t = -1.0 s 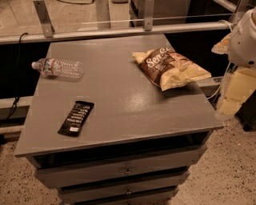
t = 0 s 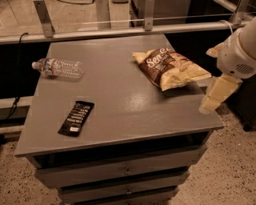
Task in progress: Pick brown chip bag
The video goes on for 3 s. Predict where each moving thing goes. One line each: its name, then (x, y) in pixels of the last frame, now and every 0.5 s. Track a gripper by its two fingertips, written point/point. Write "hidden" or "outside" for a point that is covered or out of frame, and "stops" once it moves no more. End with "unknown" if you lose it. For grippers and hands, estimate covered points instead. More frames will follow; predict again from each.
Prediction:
brown chip bag: (169, 69) (169, 69) (169, 69) (167, 68) (167, 65) (156, 51) (155, 29)
robot gripper: (204, 111)/(207, 53) (186, 103)/(194, 53) (172, 94)/(182, 56) (170, 82)/(176, 62) (172, 69)/(176, 58) (168, 50)/(171, 41) (170, 27)/(173, 18)

